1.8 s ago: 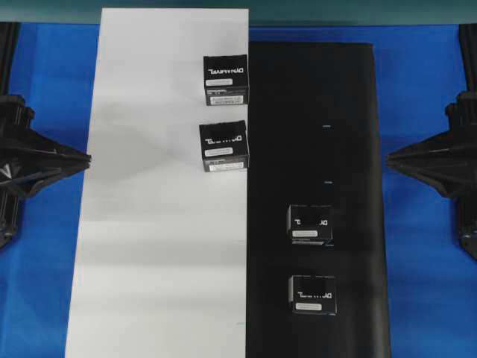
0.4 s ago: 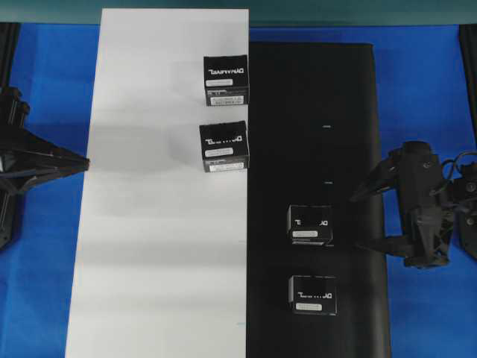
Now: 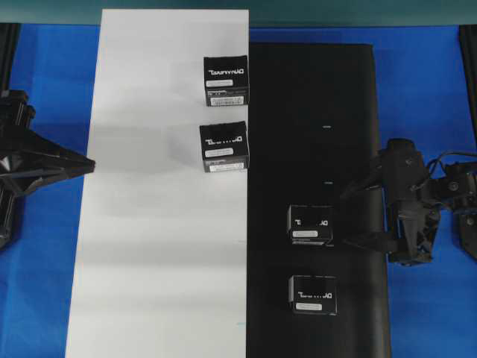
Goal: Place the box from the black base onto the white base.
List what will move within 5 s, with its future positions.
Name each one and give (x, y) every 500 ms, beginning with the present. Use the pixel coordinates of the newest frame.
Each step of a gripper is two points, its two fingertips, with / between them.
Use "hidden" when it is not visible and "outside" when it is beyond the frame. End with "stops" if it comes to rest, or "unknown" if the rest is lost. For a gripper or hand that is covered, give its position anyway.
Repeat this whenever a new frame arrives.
black Dynamixel box: (310, 225) (310, 225) (310, 225) (310, 225) (310, 223) (309, 216) (291, 208) (249, 204) (225, 212) (225, 218) (221, 220)
left gripper: (95, 163)/(94, 169) (96, 163)/(95, 170) (97, 163)/(96, 171) (97, 164)/(96, 171) (96, 165)/(95, 172) (95, 165)/(94, 173) (95, 166)/(94, 173) (95, 168)/(94, 175) (93, 171)/(92, 178) (90, 172)/(89, 179) (89, 172)/(89, 179)
right gripper: (340, 197)/(343, 241) (326, 200)/(326, 246) (318, 196)/(315, 249) (311, 195)/(309, 251) (309, 199)/(304, 245) (307, 194)/(300, 236) (286, 181)/(278, 230) (241, 178)/(235, 228) (219, 189)/(214, 235) (221, 195)/(215, 240) (218, 197)/(211, 242)

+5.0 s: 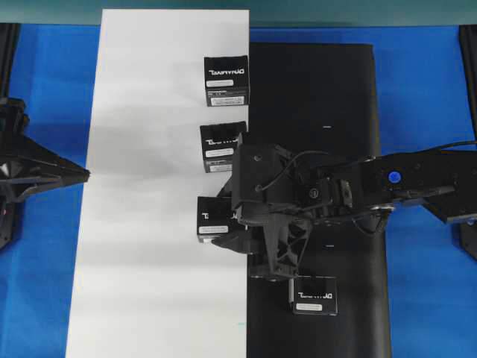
left gripper: (89, 172)/(89, 179) (81, 170)/(79, 177) (75, 170)/(75, 177) (73, 170)/(72, 177) (74, 171)/(72, 178) (75, 172)/(74, 179) (76, 172)/(74, 179) (77, 172)/(75, 180) (78, 173)/(77, 181) stops
right gripper: (218, 197)/(211, 242) (221, 197)/(216, 251) (254, 198)/(256, 248) (317, 183)/(320, 235) (374, 169)/(380, 224) (405, 162)/(413, 217) (409, 163)/(417, 217) (413, 163)/(421, 218) (420, 164)/(429, 218) (428, 164)/(437, 218) (429, 166)/(438, 219)

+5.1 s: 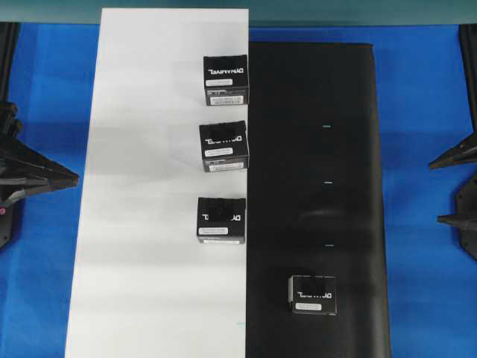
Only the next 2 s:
left gripper: (79, 176)/(78, 183) (80, 172)/(78, 180) (77, 179)/(76, 186) (78, 189)/(77, 197) (46, 187)/(44, 194)

